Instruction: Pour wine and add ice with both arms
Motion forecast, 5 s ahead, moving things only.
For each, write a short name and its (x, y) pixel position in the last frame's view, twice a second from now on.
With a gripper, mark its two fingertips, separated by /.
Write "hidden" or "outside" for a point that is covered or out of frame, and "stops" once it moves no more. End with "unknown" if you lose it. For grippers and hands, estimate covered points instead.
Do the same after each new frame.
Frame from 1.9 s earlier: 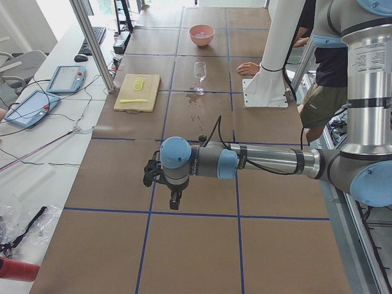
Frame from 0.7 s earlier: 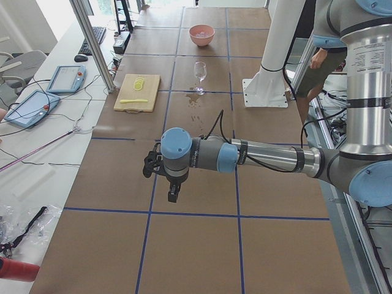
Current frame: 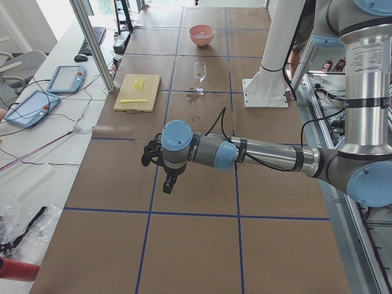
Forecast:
robot's left gripper: (170, 189)/(178, 169) (168, 180)/(180, 162) (171, 172)/(183, 155) (173, 169)/(185, 154) (177, 166)/(188, 152) (188, 165)/(198, 153) (198, 169)/(206, 155) (210, 165)/(216, 151) (217, 161)/(221, 147) (217, 156)/(220, 141) (214, 150)/(217, 137)

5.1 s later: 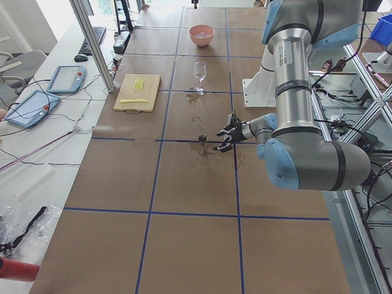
steel jigger: (203, 145) (203, 145) (203, 145) (203, 145) (203, 145) (203, 145) (203, 145) (203, 145) (202, 144) (202, 144) (201, 136)
robot's left gripper: (214, 149)/(217, 136) (211, 149)/(213, 136) (208, 150)/(210, 137) (208, 151)/(210, 138) (208, 153)/(209, 140) (205, 154)/(207, 141) (203, 154)/(204, 141) (200, 152)/(200, 142) (198, 151)/(199, 142) (197, 149)/(197, 144) (193, 140)/(194, 137)

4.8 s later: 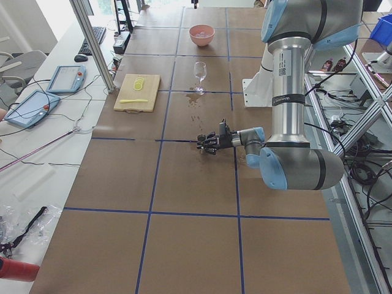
steel jigger: (202, 144) (199, 123) (197, 102) (196, 89) (197, 82) (198, 75) (198, 71) (197, 70) stops
robot's left gripper: (195, 145)/(196, 142) (190, 125)/(191, 123) (190, 97)/(192, 94) (192, 78)/(194, 76) (193, 74)/(195, 73) (195, 74)/(197, 74) (192, 74)/(194, 74) stops

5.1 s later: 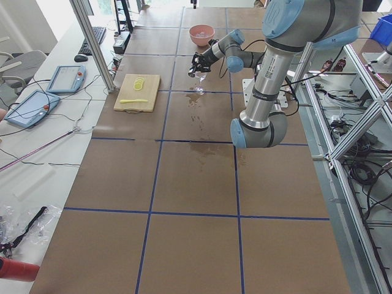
steel jigger: (195, 68) (195, 66) (194, 69) (192, 75) (190, 82) (191, 98) (193, 114) (197, 127) (201, 141) (202, 144) (202, 145)
robot's left gripper: (190, 71)/(193, 73) (190, 68)/(192, 71) (190, 65)/(192, 68) (186, 69)/(189, 72) (186, 86)/(188, 87) (187, 107)/(189, 106) (190, 124)/(191, 121) (194, 139)/(195, 136) (197, 148)/(197, 145) stops

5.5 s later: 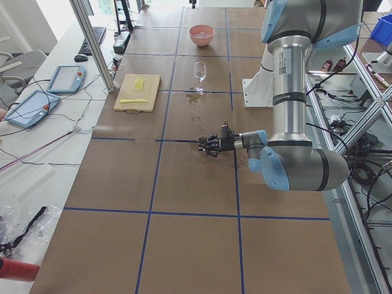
robot's left gripper: (198, 150)/(199, 146) (199, 150)/(199, 147) (200, 150)/(200, 145) (202, 155)/(204, 141) (206, 155)/(209, 142) (211, 157)/(216, 145) (212, 162)/(221, 152) (210, 171)/(221, 160) (198, 180)/(211, 168) (189, 183)/(199, 166) (188, 183)/(197, 165)
robot's right gripper: (195, 11)/(192, 6) (195, 11)/(192, 6) (195, 11)/(192, 6) (195, 11)/(192, 6) (195, 11)/(192, 6) (195, 11)/(192, 6) (195, 12)/(193, 7) (196, 13)/(193, 9) (197, 18)/(196, 14) (200, 29)/(199, 24) (202, 37)/(201, 31)

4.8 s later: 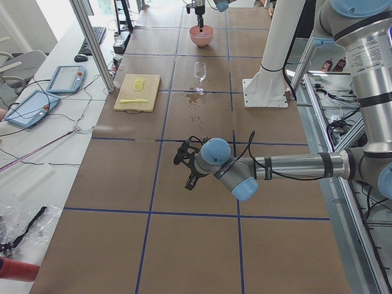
robot's left gripper: (188, 184)/(198, 166) (186, 182)/(196, 164) (186, 180)/(195, 162) (186, 182)/(195, 164) (180, 189)/(189, 171) (172, 195)/(182, 178) (164, 195)/(175, 176) (167, 194)/(178, 176) stops
robot's right gripper: (202, 34)/(200, 29) (203, 39)/(202, 34) (205, 38)/(204, 36) (202, 31)/(202, 30) (194, 28)/(195, 27) (193, 37)/(194, 37) (197, 53)/(198, 52) (197, 61)/(198, 60) (196, 62)/(199, 60) (195, 57)/(200, 55) (190, 43)/(194, 39)

